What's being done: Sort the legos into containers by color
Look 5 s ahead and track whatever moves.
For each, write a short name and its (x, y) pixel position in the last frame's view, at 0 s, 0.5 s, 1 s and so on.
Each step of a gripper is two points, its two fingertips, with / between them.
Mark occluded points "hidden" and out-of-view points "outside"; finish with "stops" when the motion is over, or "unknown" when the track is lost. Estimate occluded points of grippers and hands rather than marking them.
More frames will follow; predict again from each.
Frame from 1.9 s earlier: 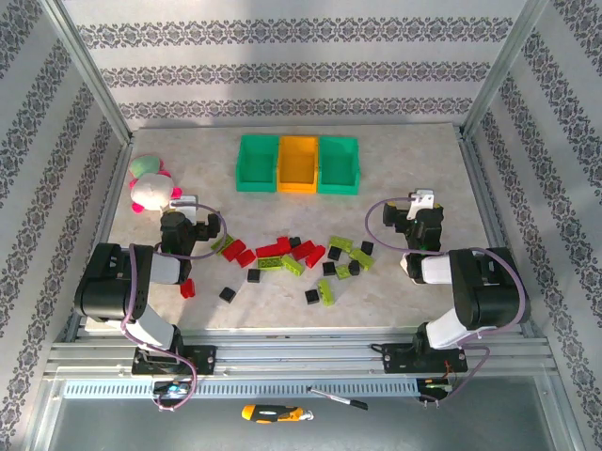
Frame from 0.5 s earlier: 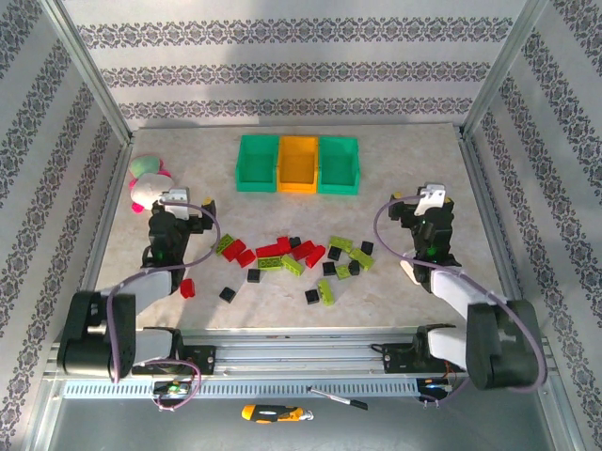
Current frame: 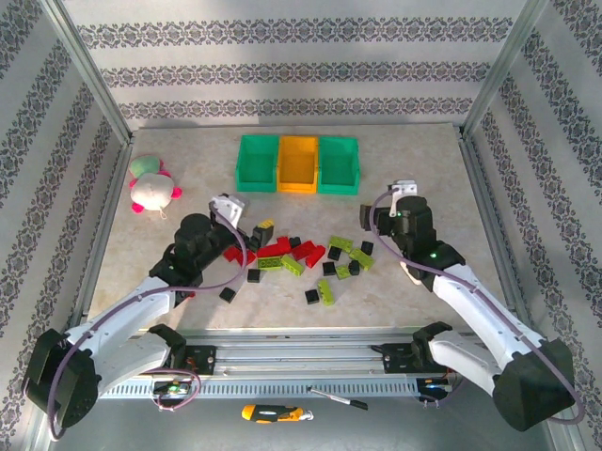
black square lego: (367, 247) (367, 247) hidden hidden hidden hidden hidden hidden (335, 175) stops
robot's left gripper: (241, 199)/(270, 219) (282, 228)/(302, 257) (283, 228)/(303, 258) (283, 229)/(302, 259) (281, 226)/(301, 255) (274, 218)/(300, 240) (270, 214)/(298, 236) (270, 214)/(298, 236) (244, 212)/(278, 222) (199, 236)/(235, 234) (167, 271)/(200, 260)
robot's right gripper: (369, 205)/(405, 204) (362, 235)/(394, 240) (359, 238)/(380, 243) (360, 243)/(371, 246) (358, 221)/(366, 224) (337, 170)/(345, 171) (334, 162)/(342, 163) (331, 165)/(344, 167) (326, 163)/(351, 165) (294, 222)/(323, 207) (269, 242)/(292, 218)

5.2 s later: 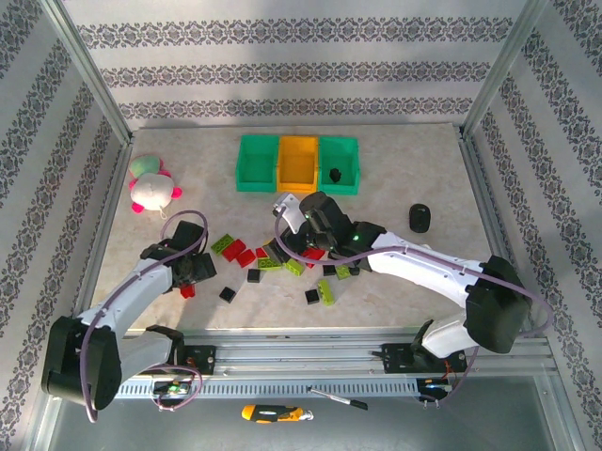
small red lego: (187, 288) (193, 286) hidden hidden hidden (258, 168) hidden hidden hidden (261, 167) (261, 167)
robot's left gripper: (174, 281)/(204, 270) (188, 285)/(197, 281) (200, 240)/(209, 236) (225, 166)/(234, 163) (251, 151)/(259, 150) (248, 159)/(262, 157) (236, 158)/(269, 155) (247, 234)/(280, 241) (247, 244)/(279, 258) (245, 241)/(277, 254) (242, 239)/(275, 252)
robot's right gripper: (267, 243)/(289, 217) (267, 243)/(290, 217) (268, 238)/(292, 213) (273, 233)/(299, 208) (279, 232)/(305, 208) (287, 228)/(315, 206) (312, 209)/(345, 199) (341, 222)/(372, 228) (330, 228)/(359, 237) (330, 236)/(351, 242) (330, 235)/(352, 242)

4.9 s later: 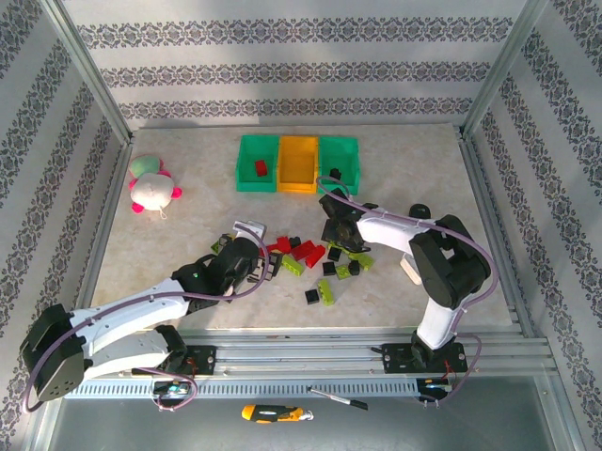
long lime green lego: (340, 243) (337, 244) (336, 243) (336, 241) hidden hidden (294, 172) stops
robot's left gripper: (242, 240)/(275, 252) (241, 239)/(275, 252) (239, 239)/(273, 252) (238, 241)/(271, 254) (238, 242)/(271, 254) (235, 242)/(269, 254) (233, 243)/(267, 253) (246, 243)/(278, 257) (270, 251)/(295, 274) stops
robot's right gripper: (331, 236)/(351, 242) (327, 237)/(349, 244) (329, 239)/(348, 244) (315, 201)/(335, 205) (299, 159)/(318, 162) (293, 151)/(314, 153) (291, 161)/(319, 160) (328, 211)/(358, 210) (350, 251)/(379, 256) (351, 262)/(369, 266) (350, 264)/(365, 268)

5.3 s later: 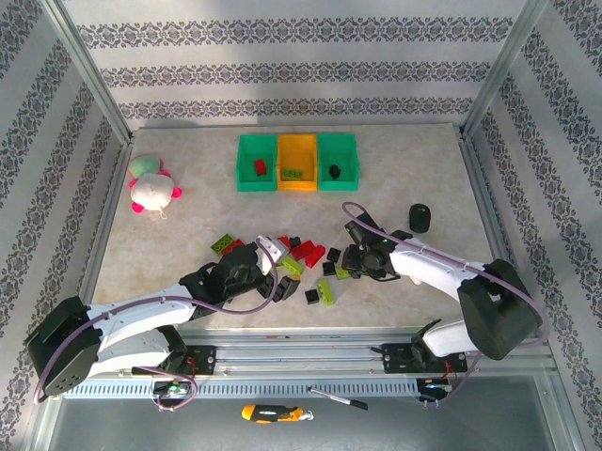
black square lego: (355, 271) hidden hidden hidden hidden hidden (338, 153) (338, 153) (338, 153) (338, 153) hidden
robot's left gripper: (273, 253)/(297, 277) (273, 253)/(297, 277) (274, 254)/(297, 278) (274, 254)/(297, 278) (270, 248)/(295, 271) (269, 248)/(294, 271) (254, 249)/(283, 266) (268, 252)/(293, 275) (283, 254)/(304, 280) (282, 251)/(303, 277) (267, 246)/(293, 266)
robot's right gripper: (349, 264)/(365, 268) (353, 274)/(371, 280) (362, 277)/(369, 279) (347, 225)/(354, 227) (338, 161)/(345, 163) (332, 160)/(341, 162) (330, 154)/(351, 157) (343, 232)/(370, 228) (343, 260)/(368, 255) (349, 258)/(357, 256) (318, 197)/(327, 196)

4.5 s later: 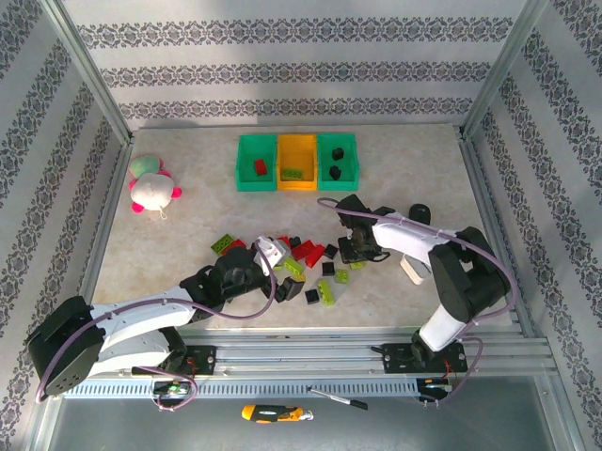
long lime green lego: (355, 257) hidden hidden hidden hidden (296, 159) stops
robot's left gripper: (282, 251)/(303, 277) (267, 246)/(293, 266) (259, 248)/(287, 266) (256, 249)/(285, 266) (237, 245)/(270, 253) (211, 241)/(241, 232) (217, 248)/(244, 233) (216, 253)/(243, 234) (219, 261)/(247, 243) (225, 259)/(246, 246) (227, 249)/(244, 239)
robot's right gripper: (349, 257)/(357, 256) (318, 196)/(326, 194) (288, 151)/(296, 150) (288, 156)/(302, 155) (287, 162)/(311, 157) (286, 232)/(309, 218) (286, 235)/(309, 221) (284, 237)/(307, 224) stops

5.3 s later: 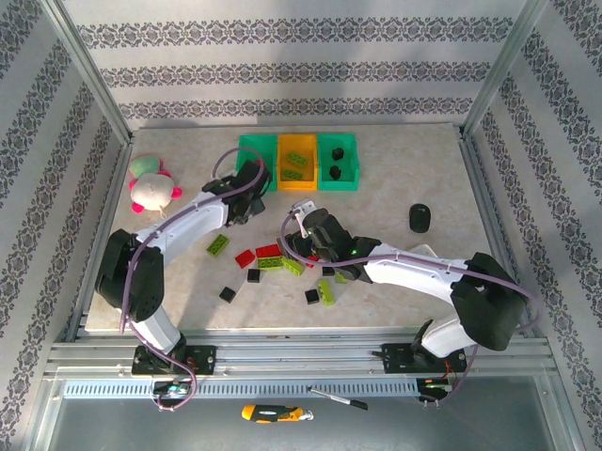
robot's left gripper: (232, 214)/(251, 205) (248, 160)/(266, 154) (245, 165)/(265, 160) (237, 157)/(268, 150) (228, 201)/(261, 194) (216, 243)/(248, 232) (217, 242)/(249, 231) (218, 241)/(250, 231) (220, 240)/(252, 229) (232, 238)/(264, 229) (232, 238)/(264, 230)
robot's right gripper: (283, 238)/(306, 225) (286, 234)/(309, 222) (294, 235)/(318, 223) (297, 230)/(322, 220) (317, 232)/(340, 229) (325, 250)/(345, 247) (322, 252)/(341, 249) (330, 250)/(345, 249) (333, 244)/(345, 243) (338, 177)/(350, 178) (332, 159)/(348, 160)

